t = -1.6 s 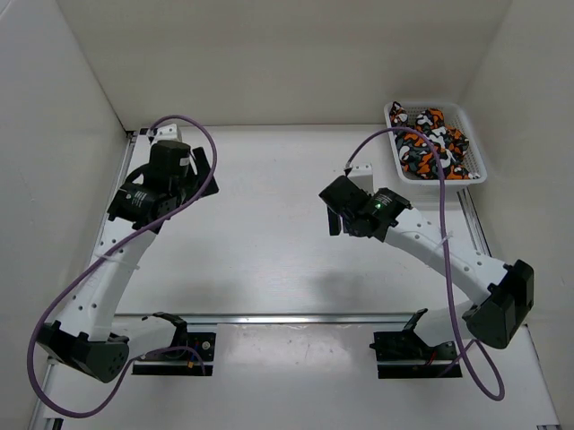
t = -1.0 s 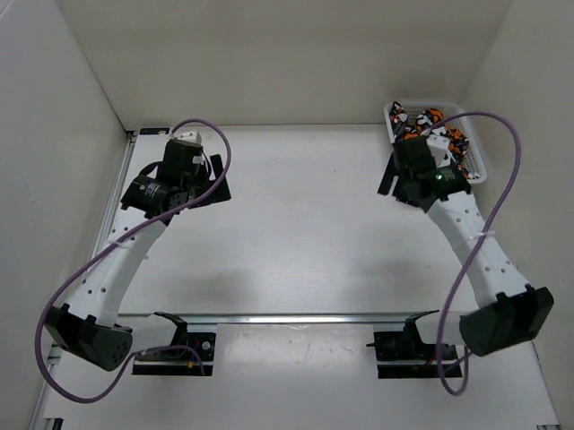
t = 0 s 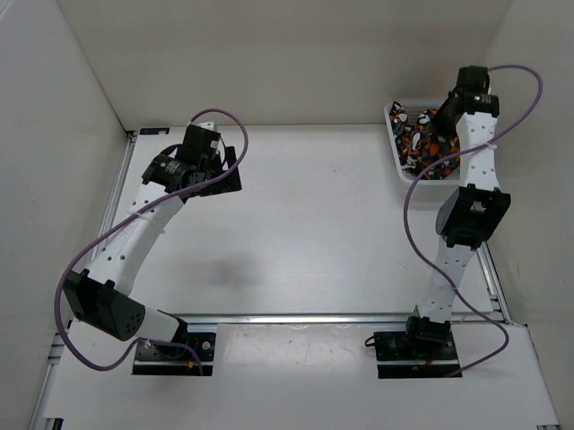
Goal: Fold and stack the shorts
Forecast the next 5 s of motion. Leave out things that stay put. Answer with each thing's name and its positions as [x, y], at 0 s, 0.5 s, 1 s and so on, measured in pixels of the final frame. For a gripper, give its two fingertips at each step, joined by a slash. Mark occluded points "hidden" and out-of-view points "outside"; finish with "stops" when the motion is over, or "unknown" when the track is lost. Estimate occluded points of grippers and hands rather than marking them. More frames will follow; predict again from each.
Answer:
orange camouflage shorts: [429, 143] [378, 183] [345, 209] [343, 213] [329, 202] [299, 178] [299, 188] [307, 212] [304, 200] [298, 179] [285, 165]
robot's left gripper: [205, 190]/[236, 185] [175, 166]/[206, 153] [208, 183]/[238, 174] [253, 255]/[277, 252] [260, 249]/[260, 249] [223, 135]/[223, 135] [252, 213]/[274, 216] [260, 200]/[284, 199] [265, 250]/[270, 250] [254, 190]/[254, 190] [222, 185]/[236, 181]
robot's right gripper: [432, 130]/[432, 130] [346, 109]/[346, 109] [322, 234]/[346, 226] [343, 217]/[372, 220] [324, 205]/[328, 205] [299, 134]/[299, 134] [341, 198]/[368, 204] [351, 212]/[372, 217] [317, 230]/[337, 231] [312, 173]/[312, 173] [341, 209]/[361, 209]

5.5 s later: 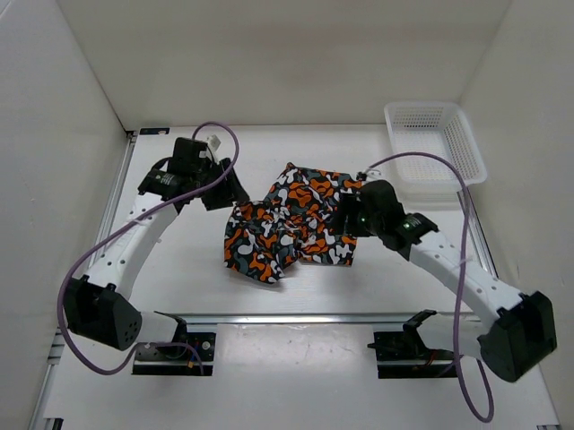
orange camouflage shorts: [291, 224] [294, 223] [291, 196] [289, 210] [289, 231] [288, 234] [289, 231] [288, 179] [273, 135] [264, 174] [264, 227]
robot's left gripper: [233, 203]/[248, 198] [232, 239]/[248, 233] [232, 185]/[232, 185] [186, 168]/[204, 149] [200, 194]/[219, 180] [233, 231]/[257, 223] [233, 251]/[233, 251] [185, 140]/[185, 140] [170, 126]/[170, 126] [134, 88]/[134, 88] [179, 144]/[201, 128]
robot's right gripper: [331, 224]/[352, 224] [288, 246]/[301, 244] [315, 196]/[315, 196] [252, 264]/[264, 253] [305, 228]/[320, 222] [294, 246]/[312, 245] [285, 240]/[285, 240] [312, 131]/[312, 131] [363, 127]/[363, 127] [377, 143]/[377, 143] [340, 174]/[366, 180]

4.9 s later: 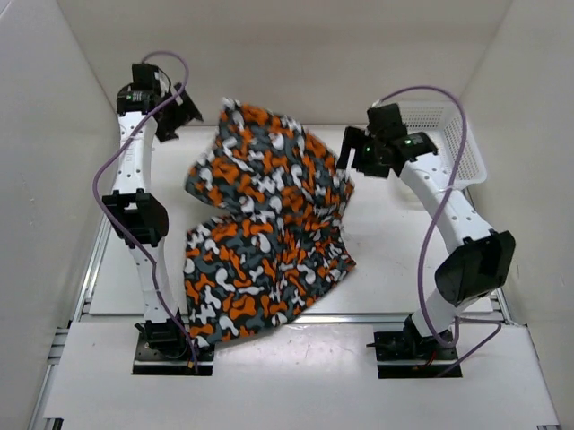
orange camouflage shorts: [264, 226] [267, 233] [271, 241] [272, 234] [277, 207] [277, 202] [277, 202] [277, 202] [277, 201] [278, 199] [283, 182]
robot's left gripper: [179, 134]/[201, 118] [177, 174]/[183, 171] [236, 244]/[236, 244] [251, 220]/[251, 220] [251, 187]/[256, 185] [199, 175]/[225, 162] [193, 275]/[213, 252] [199, 285]/[214, 263] [202, 273]/[203, 273] [205, 261]/[205, 261] [204, 227]/[204, 227]
robot's right gripper: [338, 166]/[364, 172] [358, 228]/[369, 231] [351, 277]/[368, 292] [353, 265]/[354, 265] [345, 228]/[359, 238] [364, 218]/[387, 232] [359, 249]/[378, 258] [353, 248]/[371, 259] [351, 244]/[368, 257] [345, 233]/[357, 244] [354, 213]/[354, 213]

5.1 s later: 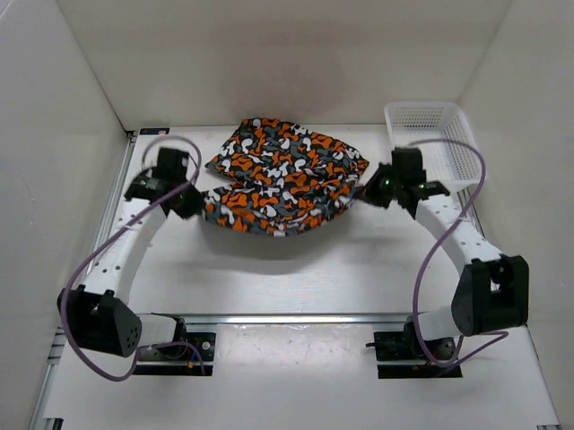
orange camouflage shorts: [283, 179] [270, 177] [257, 206] [256, 225] [274, 223] [277, 224] [288, 243] [298, 258] [300, 265] [299, 263] [296, 252]
robot's left gripper: [202, 208]/[202, 208] [130, 122]/[130, 122] [64, 150]/[64, 150] [172, 78]/[172, 78] [200, 125]/[200, 125] [198, 144]/[198, 144] [229, 240]/[229, 240] [237, 275]/[237, 275] [218, 304]/[247, 292] [222, 276]/[249, 267] [223, 250]/[246, 242]
robot's right gripper: [356, 196]/[356, 196] [388, 146]/[388, 146] [402, 196]/[402, 196] [373, 174]/[373, 174] [349, 174]/[349, 174] [350, 173]/[350, 173] [367, 205]/[367, 205] [386, 234]/[386, 234] [384, 258]/[406, 275] [379, 270]/[399, 285] [378, 273]/[378, 273]

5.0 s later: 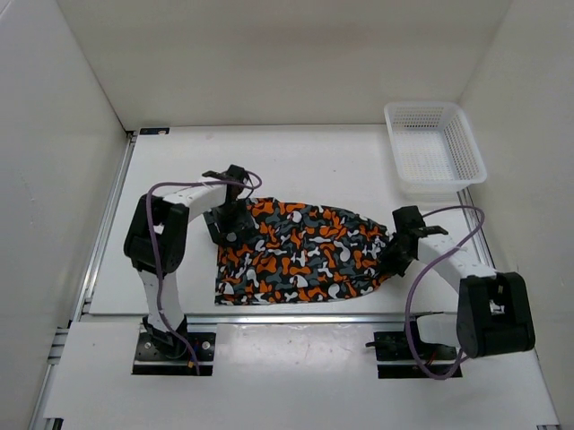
orange camouflage shorts: [296, 252] [295, 242] stops
robot's left gripper: [224, 246]/[246, 238] [206, 221]/[234, 209] [210, 280]/[236, 268] [225, 273]/[235, 269] [232, 258]/[232, 258] [231, 254]/[231, 254] [214, 210]/[214, 210] [205, 276]/[228, 263] [212, 236]/[233, 225] [216, 238]/[235, 229] [209, 235]/[227, 225]
robot's right gripper: [378, 271]/[378, 271] [371, 236]/[387, 247] [373, 240]/[389, 250] [371, 243]/[387, 252] [370, 241]/[384, 249] [379, 246]/[379, 246] [387, 196]/[387, 196] [377, 251]/[394, 262] [378, 236]/[397, 250] [376, 244]/[388, 255] [381, 247]/[381, 247]

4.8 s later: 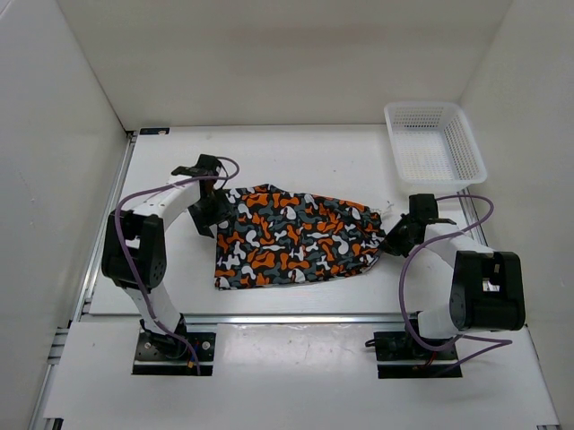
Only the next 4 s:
orange camouflage shorts: [293, 238] [296, 238] [300, 237] [278, 237] [273, 239] [270, 239] stops
robot's left gripper: [213, 236]/[231, 227] [211, 229]/[211, 229] [227, 239]/[227, 239] [228, 239]/[228, 239] [228, 239]/[228, 239] [226, 239]/[230, 237] [208, 203]/[210, 202] [254, 214]/[254, 214] [240, 224]/[240, 224]
robot's right gripper: [380, 247]/[382, 248] [386, 245]/[386, 245] [390, 230]/[390, 230] [310, 197]/[310, 197] [257, 235]/[257, 235] [237, 226]/[246, 222] [285, 219]/[285, 219] [302, 229]/[302, 229] [296, 237]/[296, 237]

